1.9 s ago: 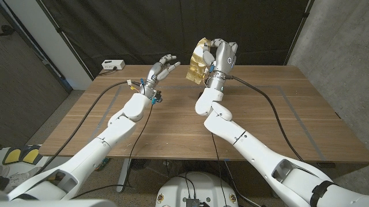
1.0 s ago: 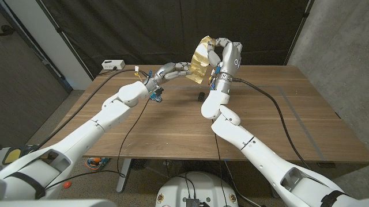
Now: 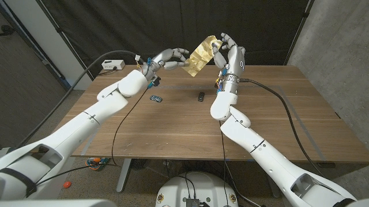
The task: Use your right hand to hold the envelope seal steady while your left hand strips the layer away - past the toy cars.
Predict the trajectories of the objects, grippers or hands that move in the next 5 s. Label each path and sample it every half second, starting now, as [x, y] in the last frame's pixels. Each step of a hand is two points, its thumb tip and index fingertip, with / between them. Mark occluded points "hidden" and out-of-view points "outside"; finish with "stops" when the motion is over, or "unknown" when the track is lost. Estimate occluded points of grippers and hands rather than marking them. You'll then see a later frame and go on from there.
gold foil envelope strip: [202, 56] [202, 60] [202, 64] [203, 67] [207, 65] [209, 64] [206, 71] [205, 70] [204, 72] stops
left robot hand: [189, 64]/[187, 62] [192, 62]/[192, 59] [195, 60]/[196, 57] [199, 59]/[201, 54] [203, 58]/[207, 53] [206, 58]/[212, 52] [202, 59]/[219, 52] [202, 58]/[217, 52] [202, 60]/[215, 55] stops
right robot hand: [213, 44]/[220, 41] [215, 51]/[220, 46] [217, 59]/[221, 51] [219, 65]/[222, 56] [220, 67]/[221, 59] [220, 69]/[220, 63] [219, 70]/[220, 67] [215, 74]/[217, 68] [213, 75]/[213, 69] [214, 74]/[212, 71] [210, 75]/[213, 70]

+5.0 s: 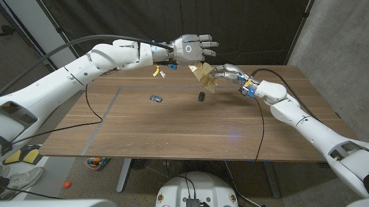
gold foil envelope strip: [205, 75] [208, 70] [216, 64] [223, 60] [226, 58] [229, 55] [226, 51] [220, 49] [215, 50] stops
left robot hand: [201, 61]/[215, 55] [200, 58]/[209, 50] [204, 52]/[207, 39] [208, 52]/[204, 41] [205, 54]/[201, 44] [202, 57]/[198, 47] [200, 57]/[197, 48] [202, 57]/[200, 48] [204, 55]/[203, 48] [207, 54]/[206, 48] [210, 56]/[211, 49]
right robot hand: [210, 75]/[213, 70] [213, 73]/[215, 69] [219, 68]/[222, 66] [225, 65]/[228, 63] [228, 63]/[231, 61] [231, 61]/[234, 59] [228, 57]/[232, 56] [223, 55]/[227, 53] [219, 56]/[222, 53] stops

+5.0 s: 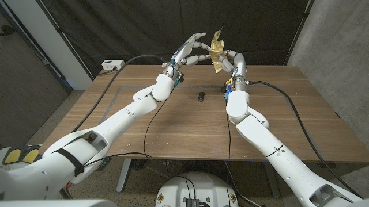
gold foil envelope strip: [217, 51] [218, 53] [219, 55] [218, 53] [217, 53] [215, 55] [215, 58] [215, 60] [215, 61] stops
left robot hand: [210, 56]/[211, 49] [211, 56]/[212, 51] [212, 55]/[212, 53] [212, 54]/[213, 51] [210, 55]/[213, 52] [206, 58]/[208, 56] [206, 62]/[210, 53] [207, 66]/[212, 52] [208, 70]/[214, 56] [209, 66]/[211, 53] [201, 71]/[208, 58]
right robot hand: [219, 56]/[222, 52] [219, 57]/[222, 53] [219, 57]/[222, 53] [218, 57]/[222, 53] [217, 58]/[222, 54] [217, 60]/[221, 56] [218, 60]/[218, 57] [219, 60]/[216, 57] [219, 61]/[216, 59] [218, 61]/[215, 59] [217, 58]/[219, 66]

